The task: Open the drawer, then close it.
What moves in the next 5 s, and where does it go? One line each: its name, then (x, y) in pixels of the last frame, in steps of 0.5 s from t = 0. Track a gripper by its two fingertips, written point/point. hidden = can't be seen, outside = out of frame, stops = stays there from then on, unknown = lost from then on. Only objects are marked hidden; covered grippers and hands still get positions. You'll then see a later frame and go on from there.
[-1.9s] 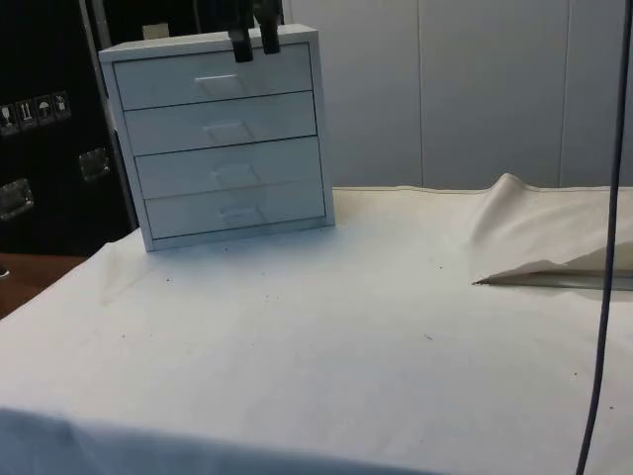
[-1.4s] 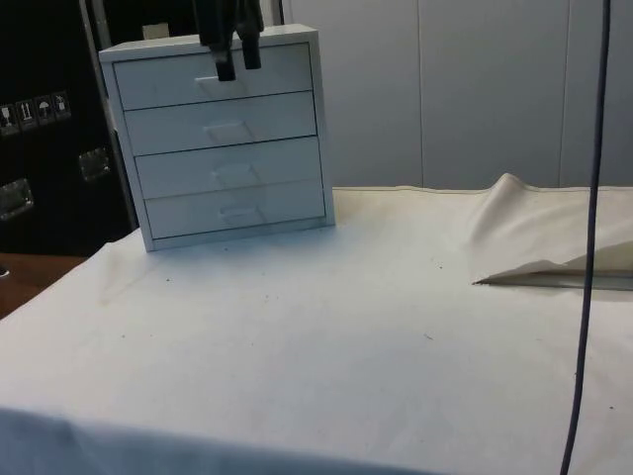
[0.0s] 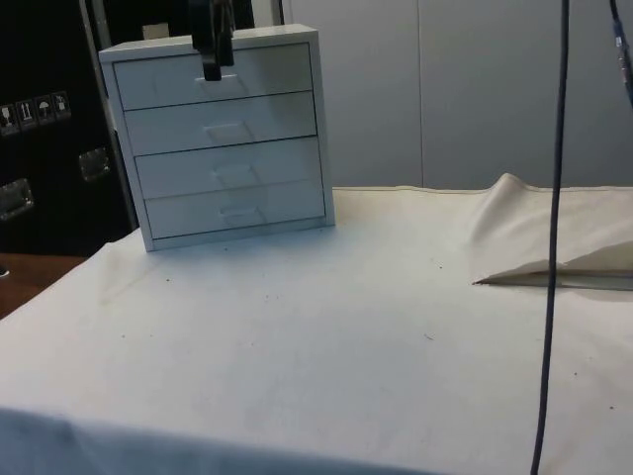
black two-finger gripper: (213, 79)/(226, 64) (210, 79)/(220, 63) (200, 86)/(208, 66) (206, 97)/(207, 73) (209, 101)/(207, 77) (214, 99)/(211, 78) (215, 102)/(212, 81) (214, 105)/(210, 85) (216, 106)/(212, 89) (214, 109)/(210, 95) (215, 114)/(211, 102)

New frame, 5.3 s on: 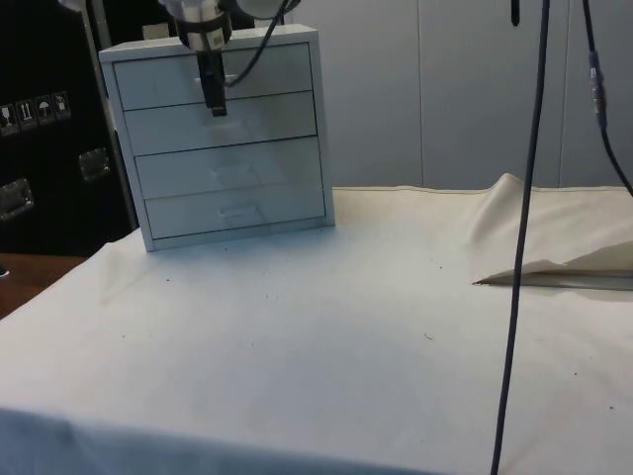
white metal drawer with handle: (214, 76) (214, 76) (214, 76) (213, 77) (213, 78) (212, 78) (211, 79) (211, 82) (211, 84) (212, 86) (213, 90)
black two-finger gripper: (220, 115)/(216, 104) (221, 120)/(217, 111) (217, 117)/(212, 110) (210, 106)/(204, 101) (209, 94)/(202, 90) (208, 95)/(201, 91) (207, 96)/(199, 92) (207, 100)/(198, 96) (207, 104)/(198, 101) (208, 108)/(199, 106) (208, 114)/(201, 113)

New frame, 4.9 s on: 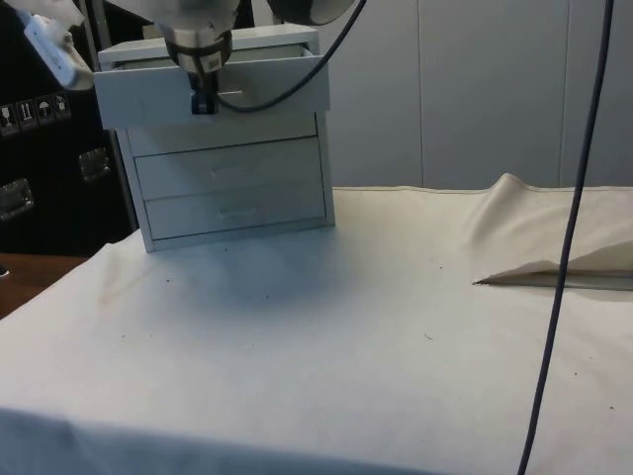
white metal drawer with handle: (213, 88) (214, 99) (216, 107) (216, 107) (216, 107) (216, 107) (216, 107) (216, 106) (215, 103) (215, 99) (215, 96)
black two-finger gripper: (209, 112)/(201, 111) (208, 123)/(200, 121) (207, 135)/(200, 133) (206, 155)/(199, 153) (205, 193)/(199, 189) (204, 205)/(199, 197) (206, 197)/(199, 194) (209, 186)/(202, 184) (209, 172)/(202, 170) (210, 158)/(203, 156) (207, 142)/(200, 140)

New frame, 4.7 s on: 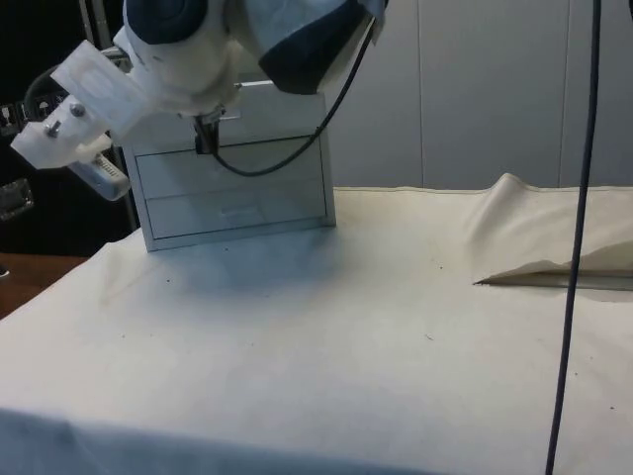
white metal drawer with handle: (215, 98) (215, 95) (214, 89) (214, 83) (214, 80) stops
black two-finger gripper: (210, 152)/(203, 150) (205, 134)/(198, 133) (203, 117)/(196, 117) (202, 106)/(195, 105) (199, 102)/(194, 101) (199, 100)/(194, 99) (198, 102)/(193, 101) (199, 102)/(194, 101) (199, 102)/(194, 101) (199, 102)/(194, 101) (194, 93)/(188, 93)

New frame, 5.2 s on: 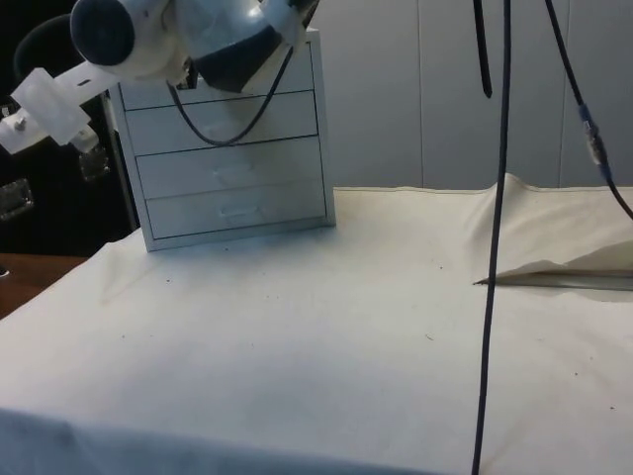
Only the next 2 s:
black two-finger gripper: (191, 87)/(184, 87) (181, 79)/(174, 79) (174, 88)/(166, 88) (175, 94)/(166, 94) (175, 97)/(165, 98)

